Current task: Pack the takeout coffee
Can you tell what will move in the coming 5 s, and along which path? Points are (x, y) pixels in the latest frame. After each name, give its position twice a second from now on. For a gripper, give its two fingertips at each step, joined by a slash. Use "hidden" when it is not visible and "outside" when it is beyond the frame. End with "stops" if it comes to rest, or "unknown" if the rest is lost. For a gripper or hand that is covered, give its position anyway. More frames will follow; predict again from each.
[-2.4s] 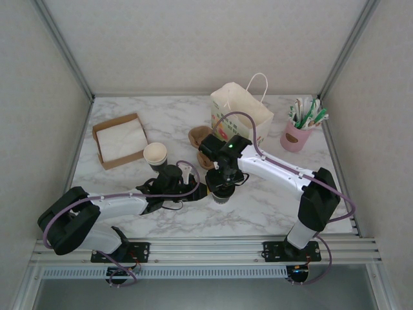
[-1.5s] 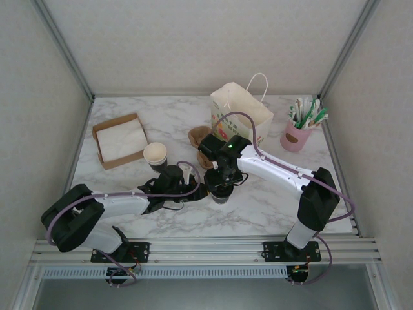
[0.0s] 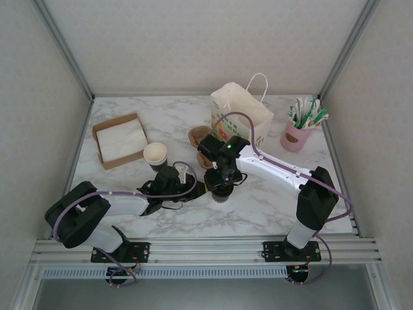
robot's left gripper: (205, 190)/(207, 189) (203, 188)/(206, 187) (202, 186)/(204, 185) (201, 186)/(203, 185) (200, 186)/(202, 185) (199, 186)/(202, 185) (199, 187)/(201, 185) (202, 175)/(206, 174) (206, 174)/(209, 174) (206, 180)/(209, 180) (206, 186)/(208, 185)
robot's right gripper: (214, 186)/(229, 181) (214, 187)/(229, 181) (213, 187)/(229, 181) (213, 187)/(229, 182) (213, 188)/(229, 181) (211, 189)/(229, 181) (211, 186)/(229, 178) (230, 181)/(236, 180) (234, 187)/(235, 187) (230, 184)/(230, 184) (229, 178)/(229, 178)

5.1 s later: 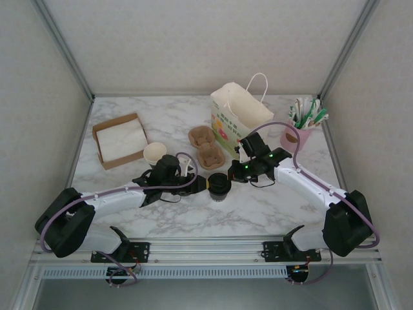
robot's left gripper: (206, 186)/(209, 185) (207, 186)/(209, 186) (205, 188)/(209, 186) (201, 183)/(206, 182) (208, 171)/(212, 170) (207, 174)/(210, 173) (204, 179)/(207, 178) (203, 181)/(207, 180) stops
robot's right gripper: (229, 178)/(229, 178) (229, 177)/(229, 177) (229, 176)/(230, 176) (232, 174)/(233, 174) (233, 188)/(234, 188) (229, 186)/(230, 187) (229, 181)/(230, 181) (229, 178)/(230, 179) (228, 184)/(229, 184) (228, 185)/(229, 185) (229, 183)/(233, 183)

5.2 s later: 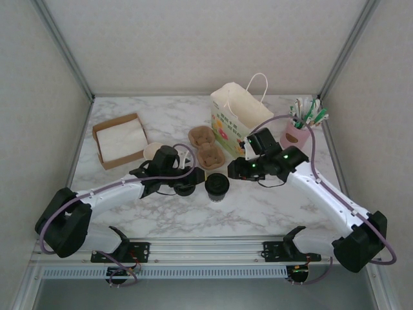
floral paper bag: (241, 121) (241, 121) (241, 121) (241, 121) (241, 121) (250, 129) (259, 139) (263, 143) stops
robot's left gripper: (200, 178)/(206, 177) (195, 166)/(206, 164) (176, 150)/(193, 148) (175, 151)/(192, 148) (175, 152)/(192, 150) (176, 153)/(193, 150) (178, 153)/(195, 151) (180, 154)/(196, 151) (179, 154)/(196, 151) (167, 136)/(185, 132) (157, 109)/(165, 104)
robot's right gripper: (230, 174)/(238, 175) (233, 143)/(247, 141) (233, 121)/(246, 116) (237, 122)/(246, 118) (241, 123)/(244, 122) (250, 128)/(251, 127) (257, 136)/(258, 136) (256, 148)/(257, 147) (250, 146)/(264, 142) (235, 140)/(253, 134) (198, 146)/(214, 138)

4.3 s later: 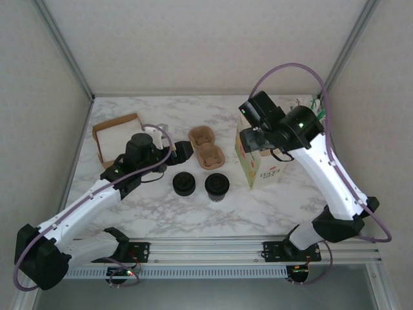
robot's left gripper: (174, 148)/(191, 144) (159, 117)/(173, 111) (163, 112)/(169, 108) (172, 120)/(179, 114) (179, 125)/(186, 119) (182, 125)/(187, 119) (182, 125)/(188, 119) (184, 127)/(188, 123) (185, 130)/(187, 128) (184, 136)/(186, 133) (183, 138)/(185, 135)
robot's right gripper: (249, 140)/(267, 135) (210, 143)/(226, 135) (193, 147)/(208, 140) (200, 142)/(212, 138) (204, 143)/(214, 140) (202, 145)/(212, 143) stops

